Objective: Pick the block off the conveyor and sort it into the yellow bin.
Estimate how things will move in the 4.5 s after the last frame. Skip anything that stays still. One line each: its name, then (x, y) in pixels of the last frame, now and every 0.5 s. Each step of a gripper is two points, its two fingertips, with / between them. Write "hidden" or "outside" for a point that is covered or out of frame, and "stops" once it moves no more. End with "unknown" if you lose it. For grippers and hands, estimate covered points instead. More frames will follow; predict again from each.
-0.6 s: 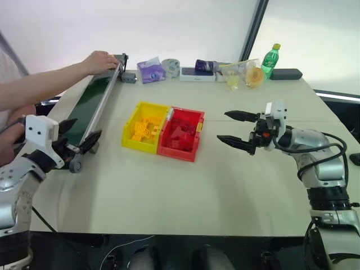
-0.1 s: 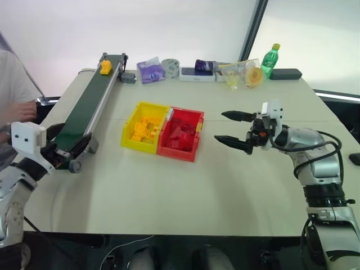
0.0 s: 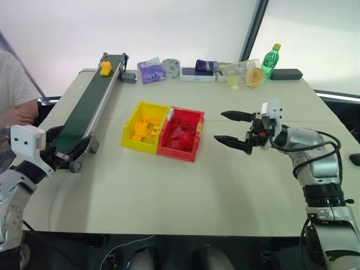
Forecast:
yellow toy block: (106, 69) (102, 76) (97, 84) (92, 93) (85, 105) (78, 117) (72, 126) (81, 120) (112, 116) (138, 131)
left gripper: (64, 125)/(91, 136) (38, 137)/(70, 142) (13, 148)/(49, 149) (8, 146)/(46, 145) (30, 132)/(62, 130) (53, 120)/(79, 121) (62, 125)/(83, 127) (75, 120)/(90, 122) (106, 107)/(122, 109) (129, 102)/(148, 104)
right gripper: (221, 114)/(214, 137) (219, 114)/(213, 137) (217, 114)/(211, 137) (216, 114)/(210, 137) (212, 115)/(207, 139) (208, 116)/(204, 140) (210, 116)/(205, 140) (211, 115)/(206, 139) stops

